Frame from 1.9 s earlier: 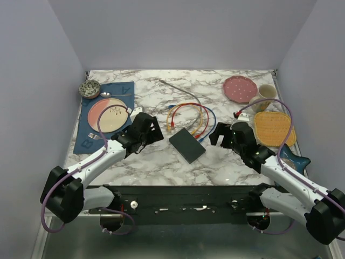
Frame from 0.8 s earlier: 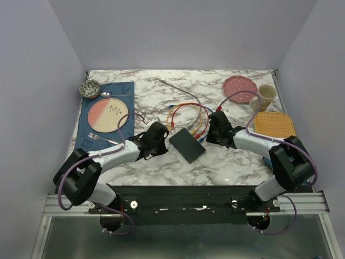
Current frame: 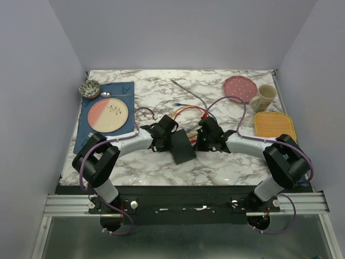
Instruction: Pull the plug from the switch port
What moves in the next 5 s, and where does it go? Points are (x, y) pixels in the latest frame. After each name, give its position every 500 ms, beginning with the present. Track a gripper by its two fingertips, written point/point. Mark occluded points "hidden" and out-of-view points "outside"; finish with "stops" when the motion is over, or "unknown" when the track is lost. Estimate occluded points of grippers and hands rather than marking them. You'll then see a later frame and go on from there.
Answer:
black network switch: (182, 146) (169, 141) (169, 141) (169, 141) (171, 134) (174, 125) (174, 120) stops
blue ethernet cable: (203, 120) (205, 129) (205, 129) (205, 129) (205, 131) (195, 149) (191, 152) stops
red ethernet cable: (194, 121) (195, 126) (195, 126) (195, 126) (197, 128) (194, 141) (191, 142) stops
yellow ethernet cable: (188, 119) (192, 122) (192, 122) (192, 122) (196, 125) (197, 140) stops
gray ethernet cable: (195, 105) (208, 111) (208, 111) (208, 111) (212, 118) (211, 154) (206, 164) stops
robot's left gripper: (171, 150)/(171, 150) (153, 130)/(153, 130) (161, 149)/(161, 149) (166, 160)/(166, 160) (172, 153)/(172, 153) (164, 138)/(164, 138) (160, 127)/(160, 127) (149, 136)/(158, 131) (156, 139)/(166, 131) (165, 136)/(168, 130) (165, 132)/(167, 128)
robot's right gripper: (193, 149)/(193, 149) (177, 141)/(177, 141) (186, 117)/(186, 117) (190, 127)/(190, 127) (194, 130)/(194, 130) (189, 141)/(189, 141) (187, 138)/(187, 138) (192, 127)/(192, 127) (189, 113)/(189, 113) (176, 118)/(176, 118) (174, 124)/(174, 124)

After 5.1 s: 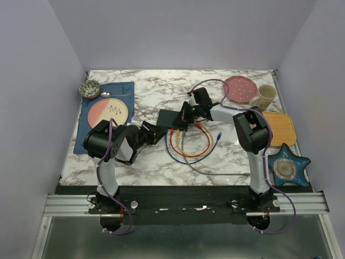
robot's right gripper: (173, 124)/(173, 124) (173, 124)/(173, 124) (173, 124)/(173, 124) (173, 124)/(173, 124) (173, 124)/(173, 124) (173, 124)/(173, 124) (173, 124)/(173, 124) (172, 124)/(172, 124) (173, 124)/(173, 124) (176, 128)/(176, 128) (176, 130)/(176, 130)

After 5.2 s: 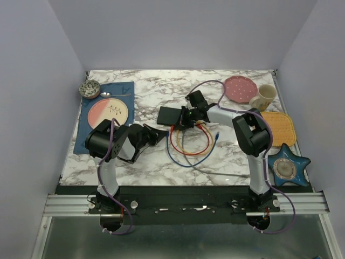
blue ethernet cable: (191, 154) (182, 152) (172, 151) (167, 152) (164, 152) (161, 150) (152, 120) (159, 117) (160, 130) (178, 117) (212, 101)
red ethernet cable: (190, 140) (190, 140) (190, 140) (190, 140) (190, 140) (189, 139) (180, 140) (173, 142) stops
yellow ethernet cable: (196, 140) (196, 140) (196, 140) (196, 140) (196, 140) (194, 139) (185, 142) (179, 145) stops
gray ethernet cable: (204, 164) (204, 164) (204, 164) (204, 164) (204, 164) (204, 164) (183, 170) (177, 170) stops
robot's left gripper: (167, 132)/(167, 132) (162, 132)/(162, 132) (147, 114)/(147, 114) (146, 119)/(146, 119) (145, 120)/(145, 120) (131, 124)/(142, 116) (126, 133)/(139, 121) (138, 138)/(147, 129) (151, 141)/(160, 135) (147, 139)/(156, 132) (146, 141)/(155, 134)
robot's right gripper: (175, 128)/(175, 128) (179, 121)/(182, 122) (182, 126)/(189, 127) (154, 151)/(164, 143) (147, 158)/(150, 155) (148, 151)/(148, 151) (149, 127)/(149, 127) (156, 130)/(156, 130) (159, 146)/(159, 146) (178, 85)/(178, 85) (210, 83)/(210, 83)

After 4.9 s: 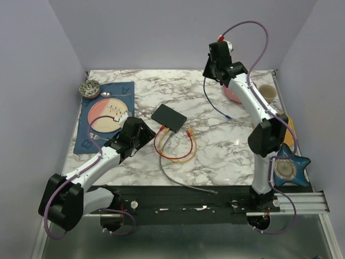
red ethernet cable: (173, 144) (173, 144) (173, 144) (174, 143) (180, 141) (187, 137) stops
yellow ethernet cable: (178, 147) (178, 147) (178, 147) (179, 147) (184, 145) (191, 141) stops
gray ethernet cable: (178, 171) (178, 171) (178, 171) (178, 171) (182, 171) (192, 170) stops
robot's left gripper: (146, 140)/(155, 133) (145, 144)/(154, 137) (142, 144)/(151, 136) (152, 143)/(160, 136) (165, 143)/(170, 140) (167, 145)/(172, 142) (154, 137)/(160, 131) (165, 132)/(168, 126) (168, 128)/(170, 123) (169, 127)/(170, 123) (169, 125)/(171, 121)
robot's right gripper: (206, 73)/(206, 73) (200, 82)/(213, 87) (172, 117)/(176, 118) (172, 140)/(174, 140) (181, 138)/(183, 139) (187, 127)/(189, 127) (176, 117)/(177, 117) (176, 119)/(176, 119) stops

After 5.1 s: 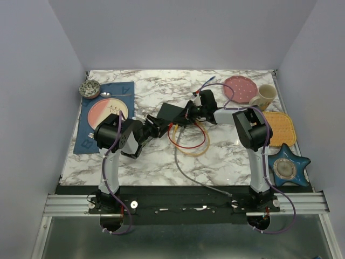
red ethernet cable: (187, 136) (185, 138) (186, 138) (192, 138) stops
yellow ethernet cable: (192, 140) (190, 140) (191, 140) (197, 140) (199, 140) stops
gray ethernet cable: (192, 170) (191, 170) (193, 170) (199, 170) (203, 170) stops
robot's left gripper: (169, 125)/(170, 121) (164, 128)/(167, 124) (166, 125)/(168, 120) (175, 127)/(178, 123) (175, 129)/(177, 126) (175, 129)/(177, 126) (176, 128)/(177, 126) (177, 127)/(177, 126) (176, 126)/(176, 126) (176, 127)/(176, 127) (175, 129)/(175, 129)
robot's right gripper: (174, 120)/(174, 120) (175, 120)/(175, 120) (177, 120)/(177, 120) (180, 120)/(180, 120) (181, 120)/(181, 120) (181, 120)/(181, 120) (181, 120)/(181, 120) (181, 120)/(181, 120) (180, 129)/(180, 129) (180, 127)/(180, 127) (178, 127)/(178, 127)

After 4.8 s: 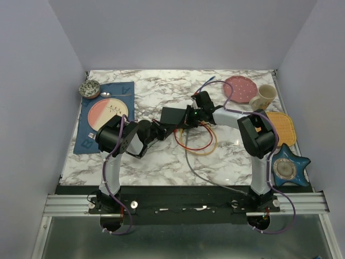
red ethernet cable: (194, 138) (194, 142) (190, 141) (184, 127) (205, 92) (202, 97) stops
robot's left gripper: (175, 128)/(175, 128) (174, 133)/(174, 133) (171, 126)/(171, 126) (173, 103)/(173, 103) (191, 61)/(191, 61) (172, 72)/(176, 66) (170, 103)/(178, 94) (165, 138)/(172, 129) (167, 140)/(172, 133) (173, 136)/(177, 130) (181, 131)/(183, 125)
robot's right gripper: (179, 126)/(179, 126) (179, 126)/(179, 126) (178, 107)/(188, 110) (192, 119)/(201, 121) (202, 120)/(211, 121) (205, 124)/(214, 125) (191, 116)/(194, 117) (184, 99)/(184, 99) (184, 106)/(184, 106) (182, 115)/(182, 115) (187, 117)/(187, 117)

